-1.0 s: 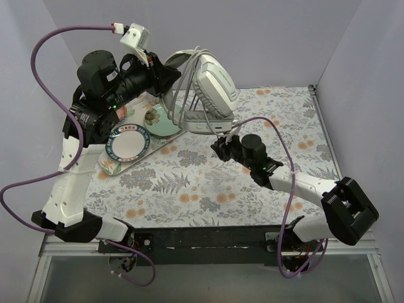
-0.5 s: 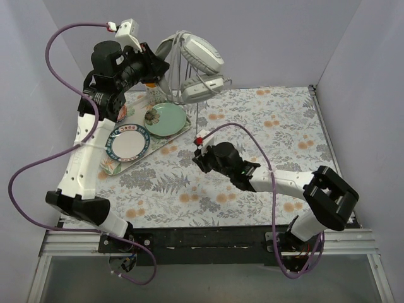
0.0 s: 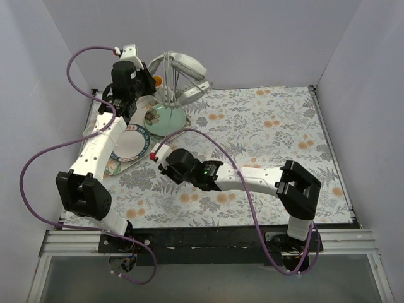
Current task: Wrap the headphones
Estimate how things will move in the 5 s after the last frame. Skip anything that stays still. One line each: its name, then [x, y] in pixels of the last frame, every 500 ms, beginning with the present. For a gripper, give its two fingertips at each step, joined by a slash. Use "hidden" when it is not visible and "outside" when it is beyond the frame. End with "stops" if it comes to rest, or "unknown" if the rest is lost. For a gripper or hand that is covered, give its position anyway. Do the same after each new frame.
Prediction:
white headphones with cable: [179, 79] [175, 133] [183, 163] [184, 166] [185, 171] [185, 173] [181, 175] [171, 178] [157, 184] stops
robot's left gripper: [152, 81]/[155, 80] [156, 131]/[159, 132] [165, 146]/[167, 147] [169, 152]/[171, 154] [169, 157]/[171, 158] [171, 156]/[173, 158] [168, 159]/[170, 160] [153, 163]/[156, 165] [137, 174]/[143, 177] [120, 160]/[141, 166] [101, 149]/[125, 153]
robot's right gripper: [168, 173]/[170, 170] [181, 171]/[182, 168] [195, 162]/[197, 159] [192, 141]/[193, 140] [204, 157]/[205, 156] [204, 155]/[207, 150] [214, 164]/[221, 155] [216, 159]/[223, 150] [218, 156]/[225, 147] [219, 159]/[228, 150] [235, 150]/[253, 140]

